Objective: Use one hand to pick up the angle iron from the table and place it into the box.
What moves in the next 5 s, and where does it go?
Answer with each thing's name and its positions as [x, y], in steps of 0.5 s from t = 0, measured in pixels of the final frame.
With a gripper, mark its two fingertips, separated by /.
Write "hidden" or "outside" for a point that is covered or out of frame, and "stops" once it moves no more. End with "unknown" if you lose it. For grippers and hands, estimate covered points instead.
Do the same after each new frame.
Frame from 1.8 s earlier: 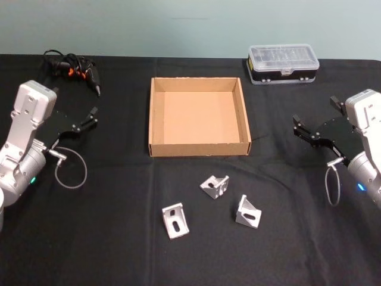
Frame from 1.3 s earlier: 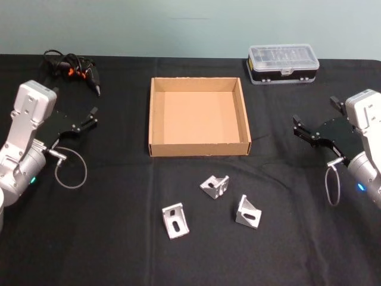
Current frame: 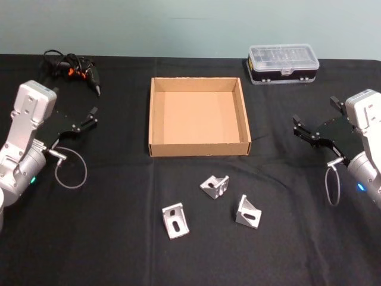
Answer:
robot's right gripper: [296, 119]/[331, 101] [296, 119]/[331, 101] [293, 119]/[328, 100] [284, 122]/[319, 97] [277, 159]/[307, 127] [258, 205]/[280, 170] [250, 232]/[267, 195] [241, 233]/[256, 197] [238, 228]/[253, 193] [234, 228]/[249, 194] [231, 228]/[247, 194]

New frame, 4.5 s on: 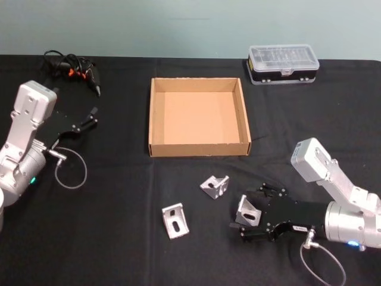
silver angle bracket: [248, 213] [248, 213] [248, 212] [248, 210] [248, 201] [246, 160] [245, 119] [235, 103] [220, 103] [221, 108] [221, 116]
robot's right gripper: [234, 228]/[249, 194] [231, 228]/[247, 194] [232, 226]/[247, 195] [239, 217]/[247, 200] [239, 213]/[247, 198] [252, 143]/[264, 128] [243, 108]/[257, 95] [218, 105]/[230, 94] [210, 106]/[222, 95] [212, 112]/[223, 101] [211, 117]/[225, 103]

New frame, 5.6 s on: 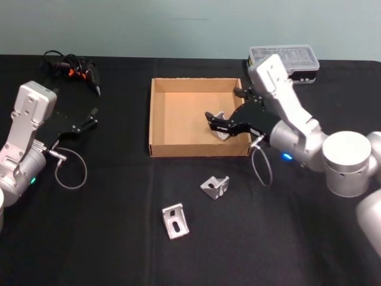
robot's right gripper: [208, 116]/[235, 91] [236, 118]/[267, 93] [238, 167]/[267, 137] [225, 200]/[252, 170] [216, 205]/[243, 179] [209, 203]/[236, 177] [204, 200]/[230, 175] [199, 199]/[225, 173] [198, 198]/[222, 173] [202, 192]/[216, 178] [202, 186]/[214, 174]

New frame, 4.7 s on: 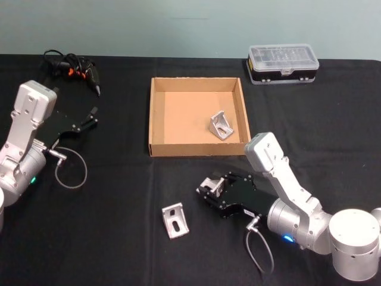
silver angle bracket: [211, 188] [216, 168] [229, 124] [219, 99] [214, 92] [215, 87] [207, 89] [200, 95] [200, 105] [200, 110] [200, 110]
robot's right gripper: [202, 191]/[214, 179] [205, 174]/[218, 162] [222, 125]/[236, 113] [206, 100]/[220, 88] [204, 91]/[218, 81] [207, 86]/[220, 77] [198, 90]/[210, 81] [190, 96]/[203, 87] [187, 100]/[207, 86] [191, 96]/[219, 75] [215, 109]/[243, 83]

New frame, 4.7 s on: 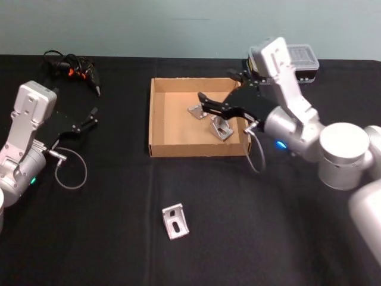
silver angle bracket: [176, 221] [176, 221] [176, 221] [176, 221] [176, 221] [176, 221] [176, 221] [175, 221] [173, 220] [173, 210] [174, 190]
robot's right gripper: [200, 97]/[229, 74] [217, 130]/[242, 99] [202, 191]/[215, 151] [186, 215]/[194, 174] [178, 228]/[183, 188] [173, 230]/[178, 192] [171, 231]/[176, 193] [168, 228]/[173, 191] [167, 220]/[170, 197] [169, 210]/[170, 204] [169, 192]/[170, 188]

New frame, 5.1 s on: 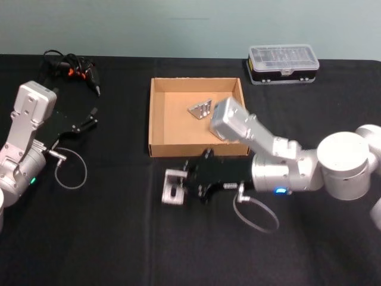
silver angle bracket: [174, 187] [177, 159] [180, 131] [182, 122] [183, 126] [184, 129] stops
robot's right gripper: [172, 181]/[173, 177] [200, 104]/[203, 101] [187, 107]/[189, 104] [180, 118]/[182, 115] [181, 120]/[183, 116] [183, 120]/[187, 115] [177, 125]/[192, 107] [175, 120]/[199, 92] [211, 95]/[241, 70] [255, 91]/[288, 71] [265, 99]/[298, 80]

